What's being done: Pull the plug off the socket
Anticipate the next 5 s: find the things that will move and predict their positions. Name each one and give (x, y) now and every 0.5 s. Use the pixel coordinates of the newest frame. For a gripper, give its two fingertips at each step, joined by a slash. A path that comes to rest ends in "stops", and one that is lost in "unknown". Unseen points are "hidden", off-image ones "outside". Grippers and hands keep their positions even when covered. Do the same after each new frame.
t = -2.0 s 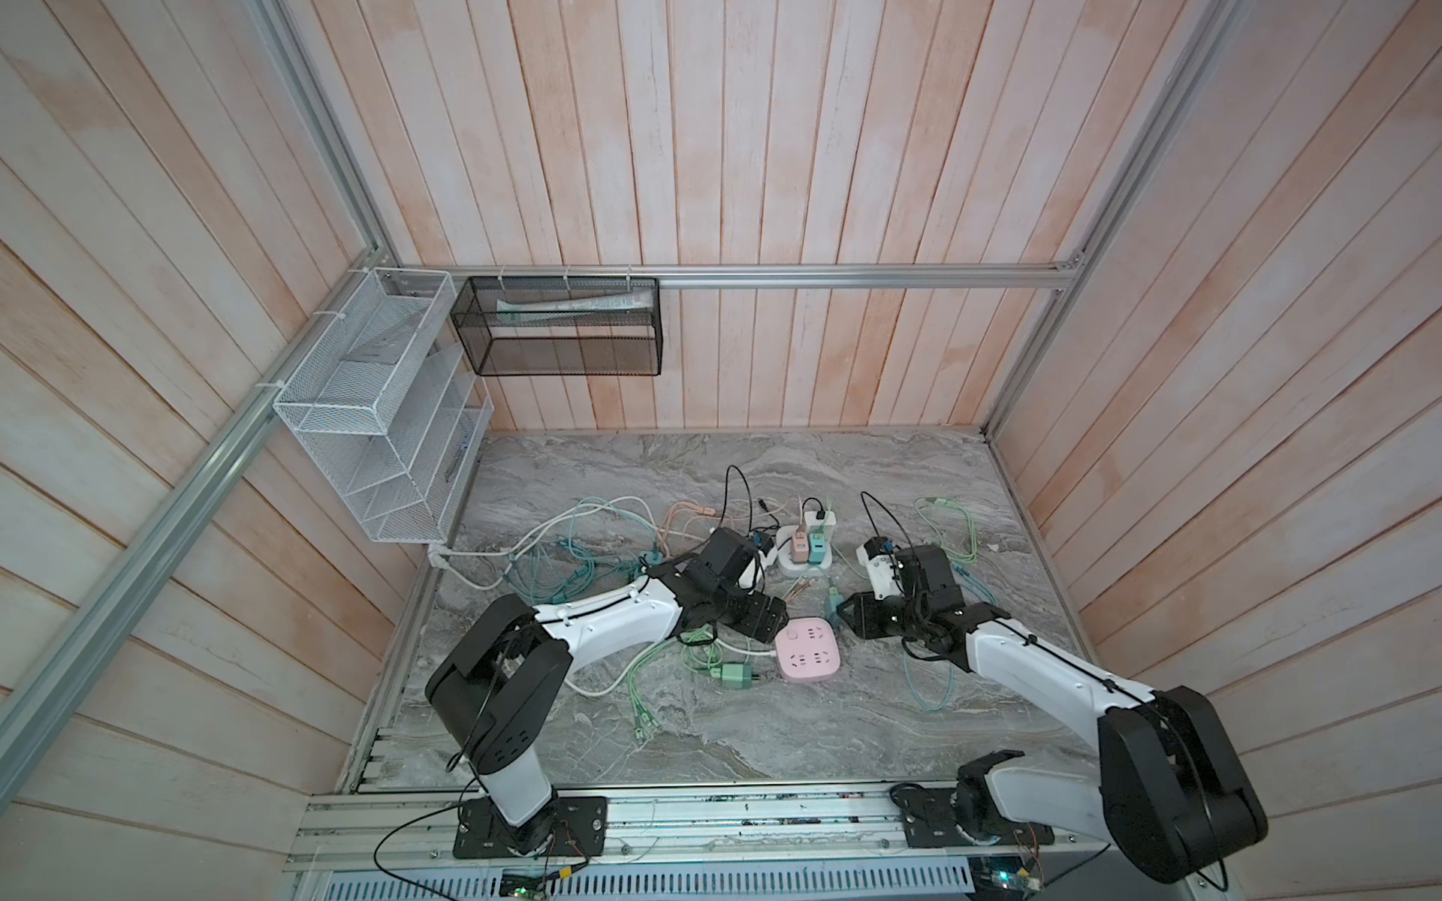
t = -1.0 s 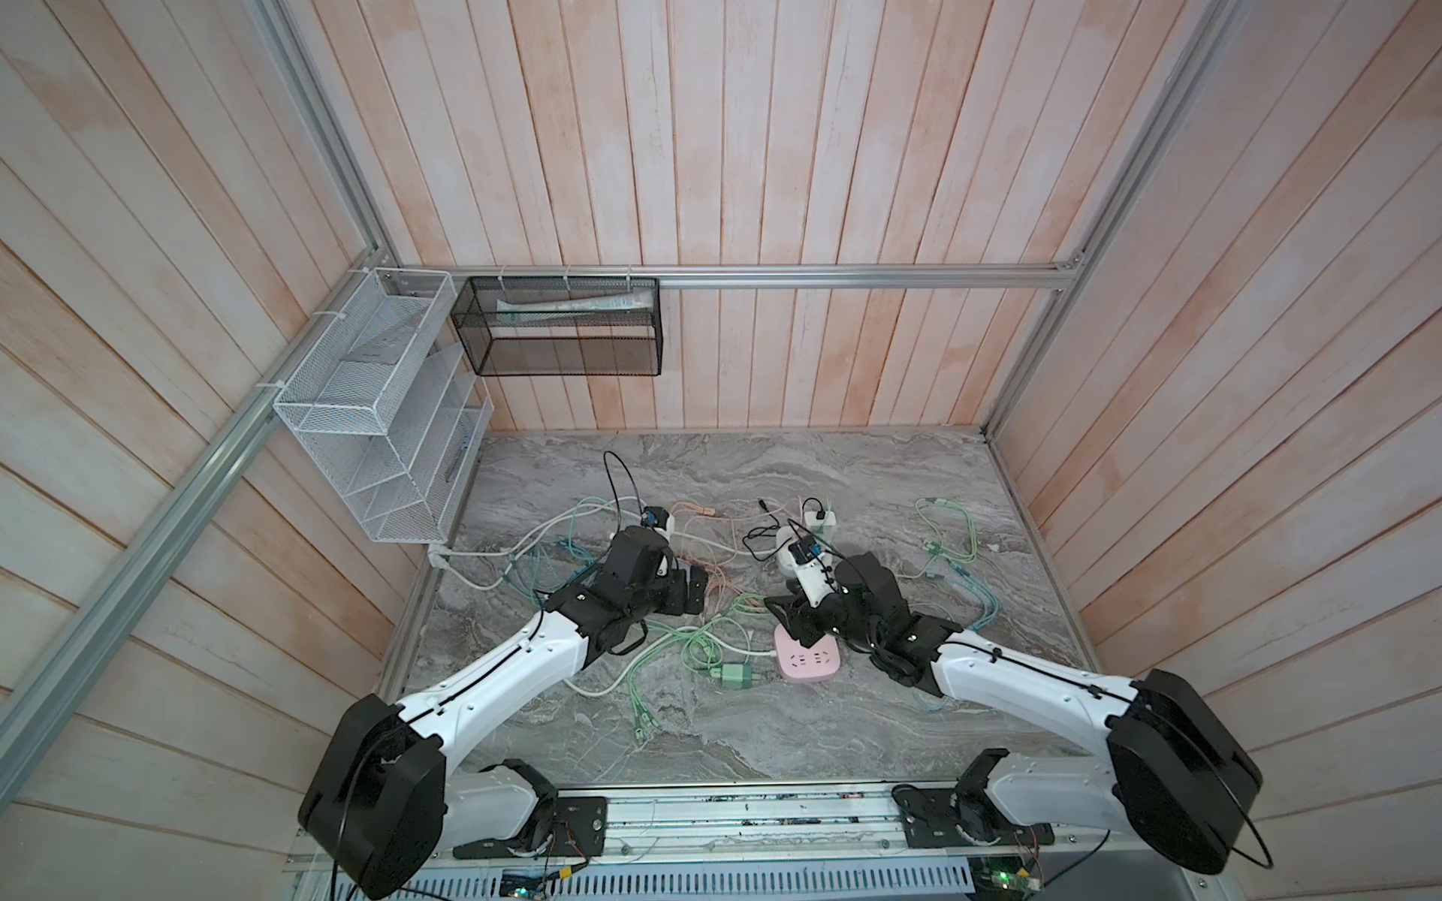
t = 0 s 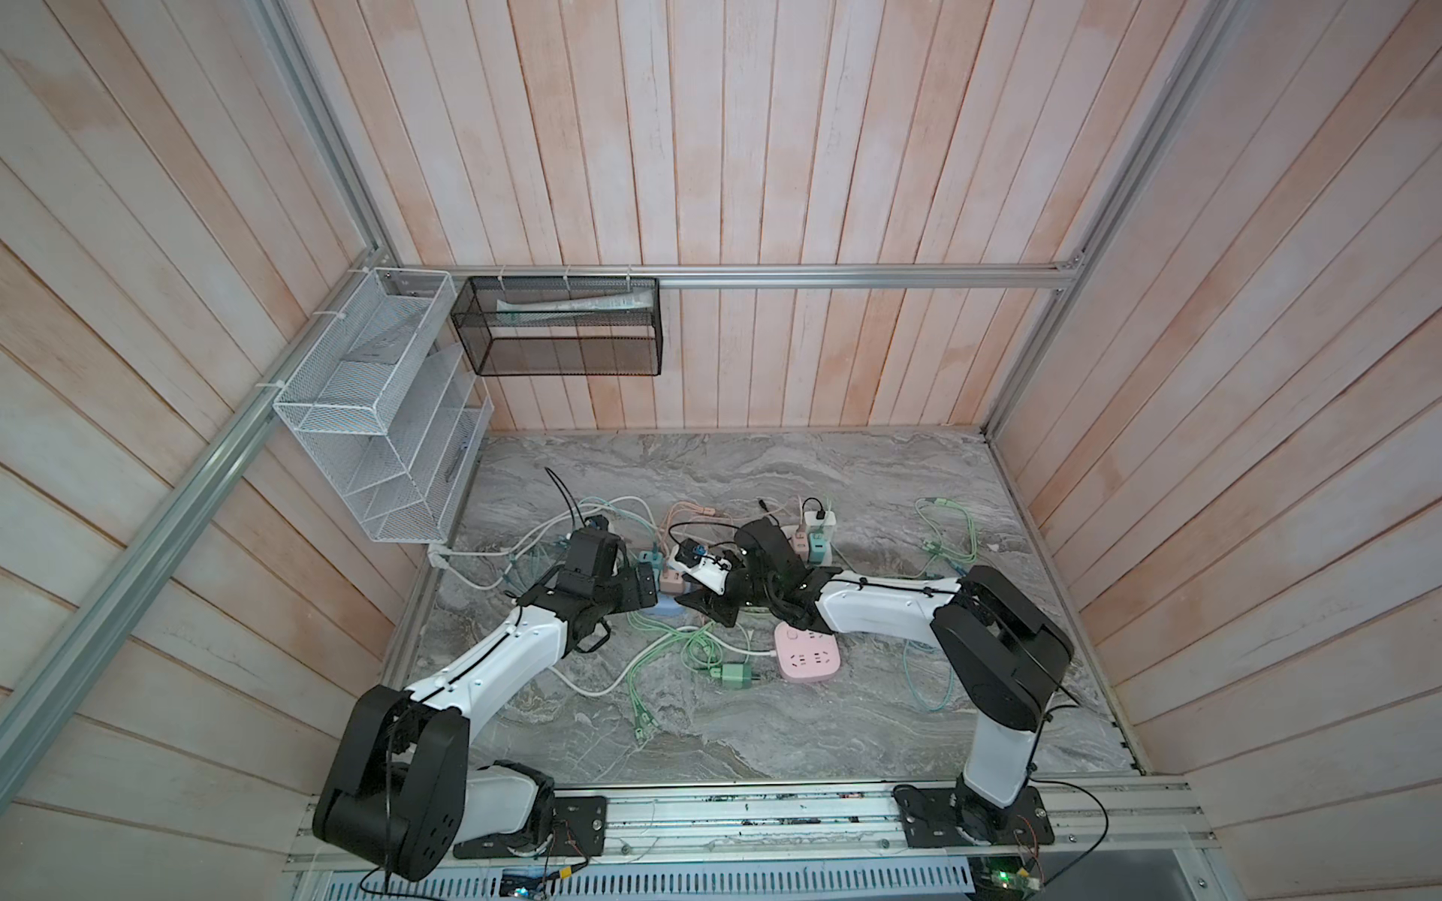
robot's left gripper: (599, 587)/(651, 578) (600, 581)/(649, 572) (606, 574)/(652, 567) (610, 566)/(654, 561) (613, 562)/(654, 559) (617, 561)/(657, 558) (621, 557)/(660, 555) stops
robot's right gripper: (676, 600)/(682, 582) (675, 598)/(682, 578) (685, 599)/(692, 578) (677, 586)/(684, 566) (673, 583)/(680, 563) (672, 580)/(679, 560) (671, 576)/(676, 562) (672, 574)/(676, 563) stops

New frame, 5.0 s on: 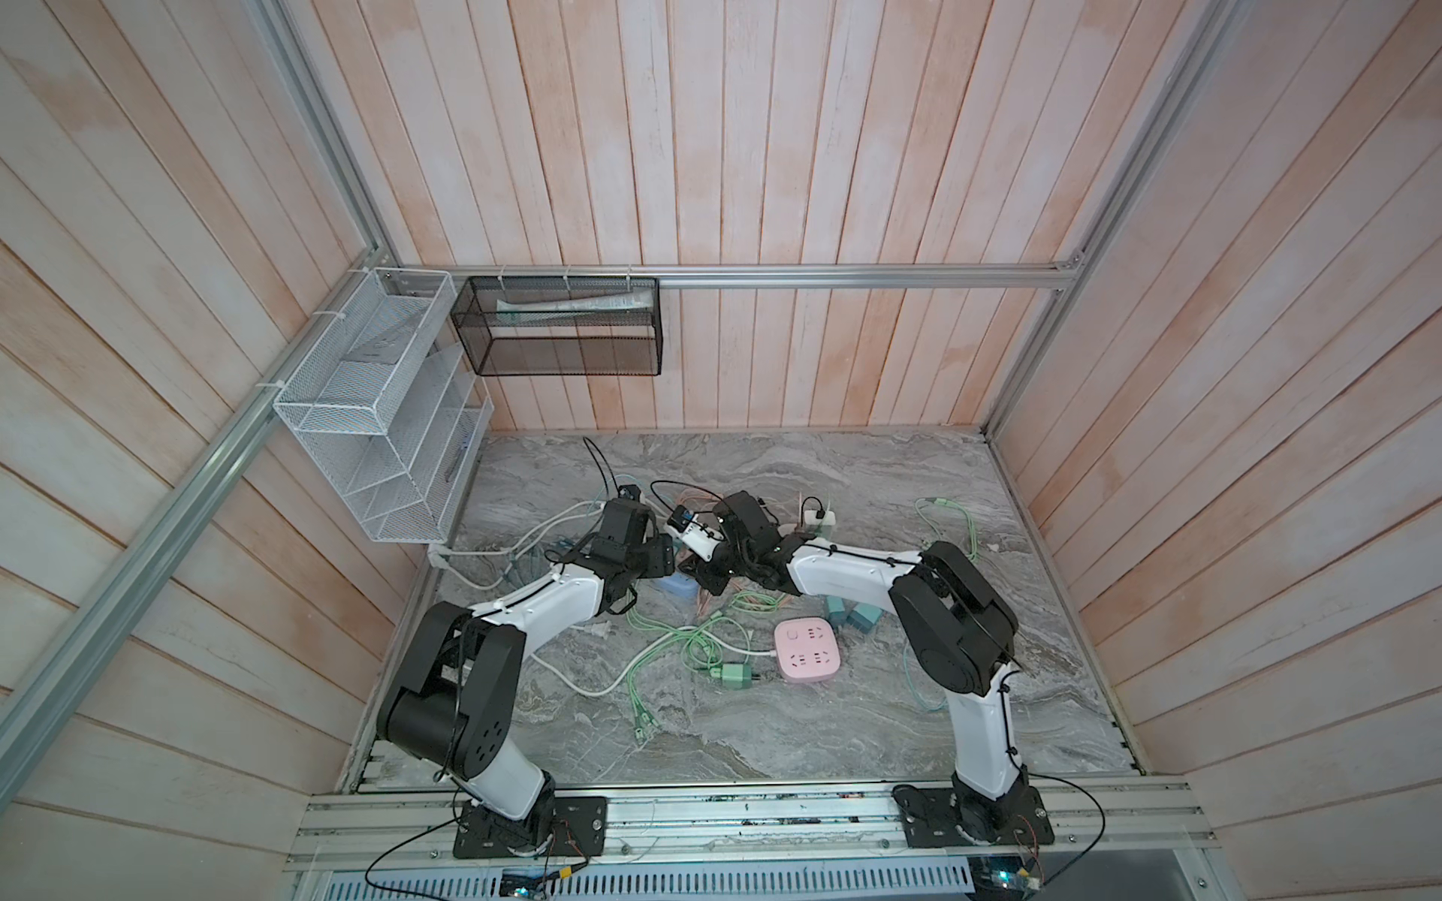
robot's left gripper: (628, 551)/(668, 549) (629, 551)/(669, 549) (630, 550)/(670, 548) (631, 550)/(671, 549) (629, 550)/(669, 548) (621, 551)/(662, 546) (608, 555)/(650, 549) (601, 563)/(645, 556) (600, 568)/(650, 564) (610, 575)/(660, 574) (615, 578)/(660, 581)
robot's right gripper: (680, 567)/(686, 557) (681, 565)/(687, 556) (681, 567)/(687, 557) (682, 561)/(688, 552) (684, 548)/(691, 539) (692, 553)/(699, 545) (700, 559)/(707, 553) (700, 565)/(707, 560) (699, 571)/(716, 561) (702, 552)/(719, 543) (683, 545)/(689, 541)

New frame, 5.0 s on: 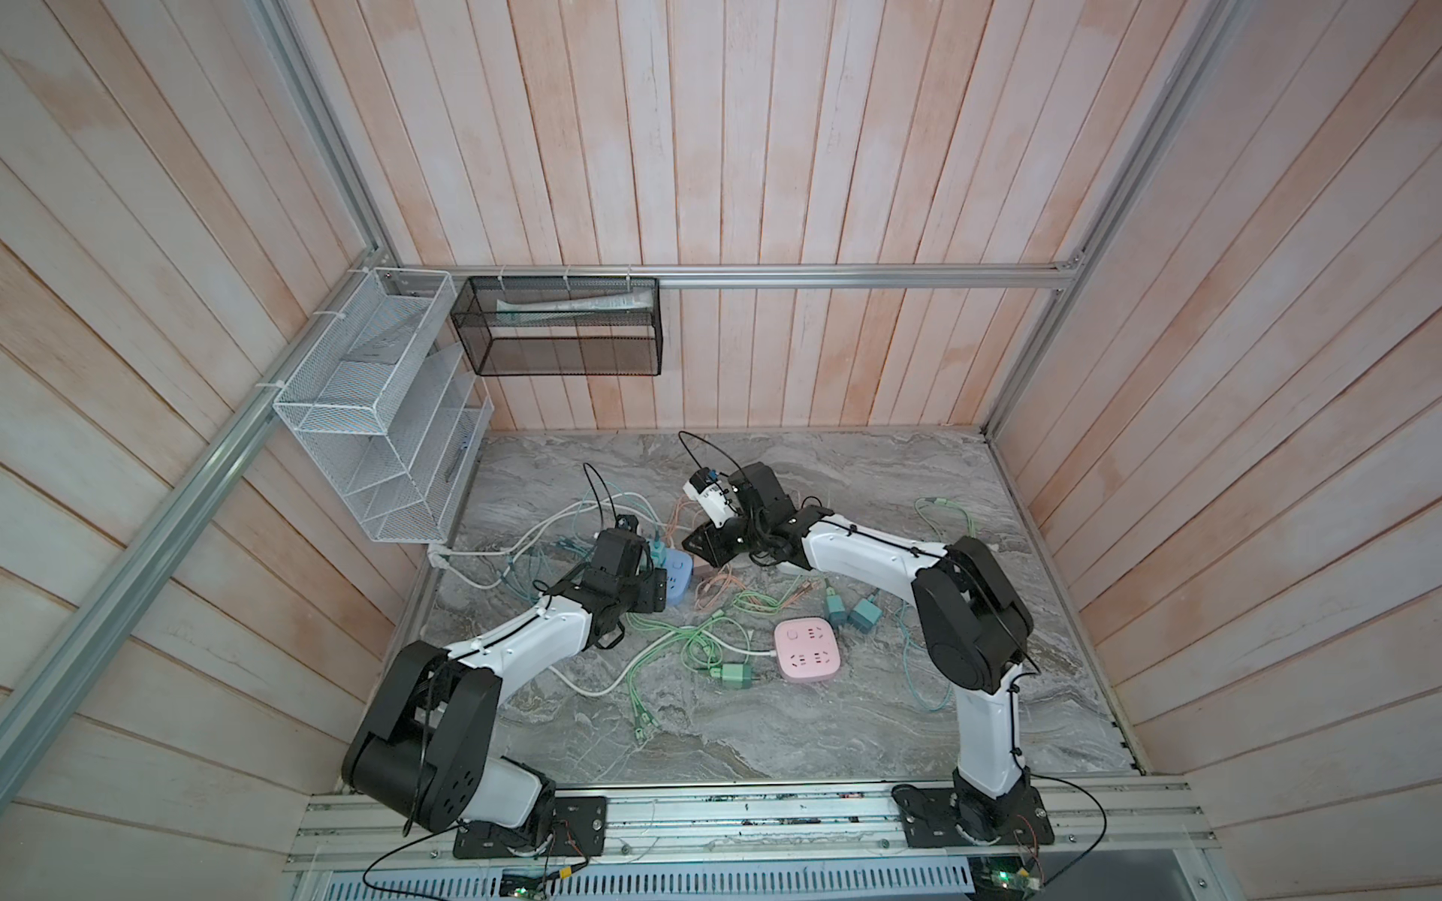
robot's left gripper: (615, 578)/(660, 581) (623, 569)/(664, 574) (627, 571)/(661, 575) (631, 575)/(662, 578) (640, 574)/(662, 576) (649, 577)/(671, 579) stops
robot's right gripper: (683, 545)/(689, 541) (675, 555)/(679, 552) (673, 553)/(677, 550) (677, 559)/(681, 556) (682, 559)/(686, 556) (679, 561)/(685, 557) (677, 564)/(684, 559) (680, 570)/(691, 558) stops

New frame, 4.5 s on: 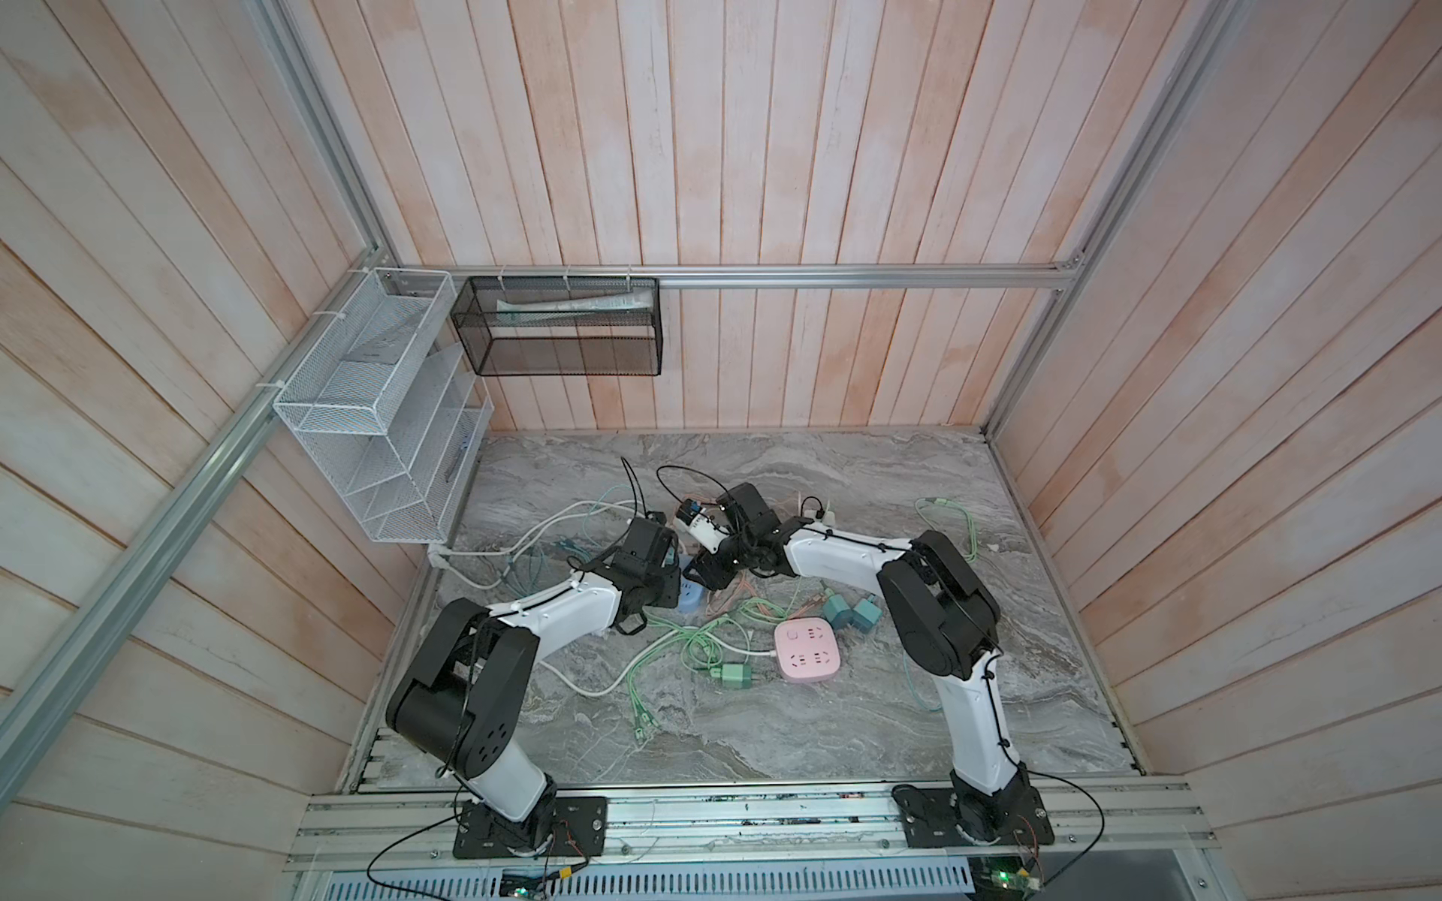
robot's left gripper: (653, 580)/(674, 582) (653, 580)/(675, 583) (658, 568)/(680, 571) (646, 575)/(668, 577) (603, 583)/(625, 579) (595, 590)/(624, 583) (577, 584)/(627, 570) (602, 579)/(651, 575) (630, 564)/(675, 565) (637, 560)/(679, 562) (643, 561)/(680, 563)

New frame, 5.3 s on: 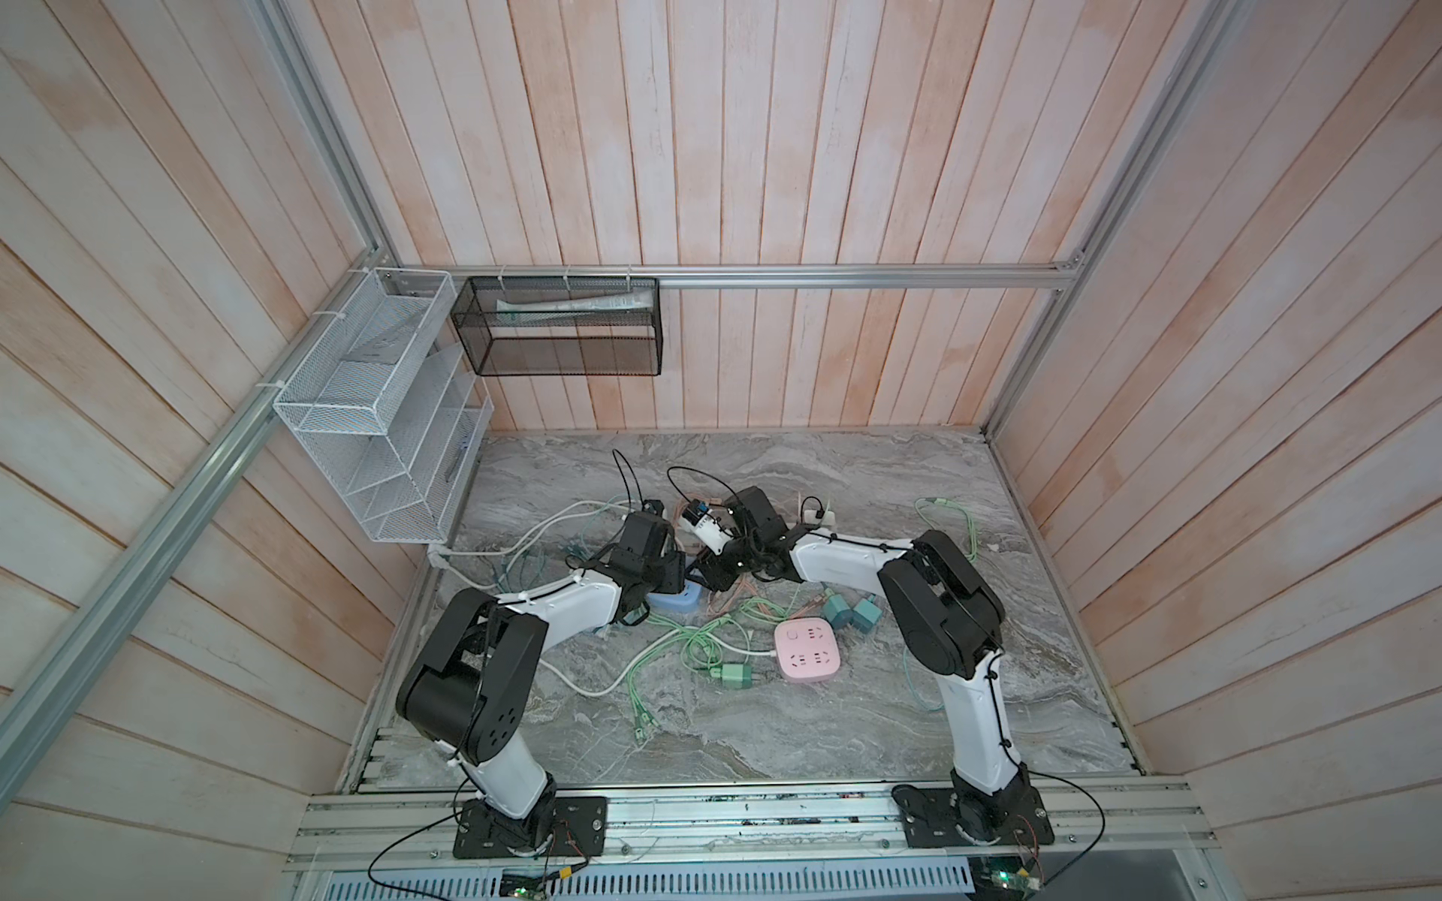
robot's left gripper: (649, 562)/(681, 565) (654, 563)/(677, 565) (656, 563)/(677, 565) (656, 556)/(678, 558) (652, 548)/(674, 549) (633, 561)/(654, 559) (622, 567)/(642, 563) (613, 573)/(650, 566) (604, 567)/(652, 559) (621, 559)/(672, 557) (673, 533)/(723, 546)
robot's right gripper: (686, 576)/(699, 561) (686, 576)/(699, 561) (687, 576)/(700, 561) (688, 576)/(700, 562) (687, 575)/(700, 561) (686, 575)/(699, 560) (687, 575)/(700, 561) (690, 578)/(705, 562) (692, 559)/(708, 542) (720, 554)/(739, 535) (784, 538)/(807, 525)

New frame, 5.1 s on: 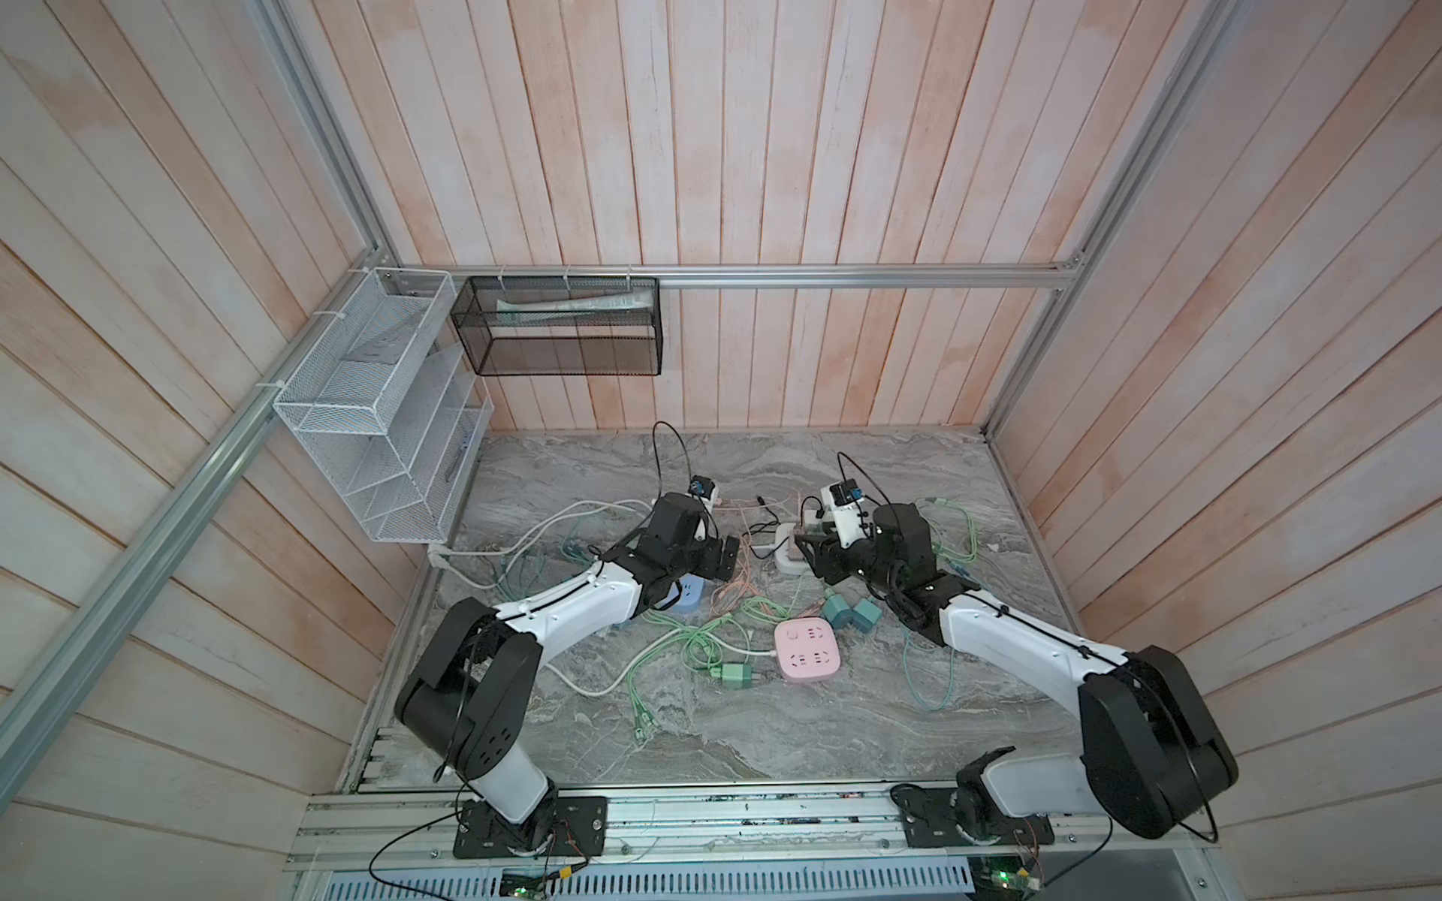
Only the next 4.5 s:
robot's left gripper: (688, 530)/(737, 546) (766, 537)/(806, 565) (785, 544)/(814, 565) (801, 552)/(824, 570) (810, 556)/(833, 576) (792, 542)/(814, 560) (798, 537)/(817, 557) (807, 535)/(821, 552) stops
robot's right gripper: (797, 539)/(821, 527) (841, 544)/(864, 541) (831, 560)/(849, 560) (834, 554)/(851, 555) (840, 551)/(858, 554) stops

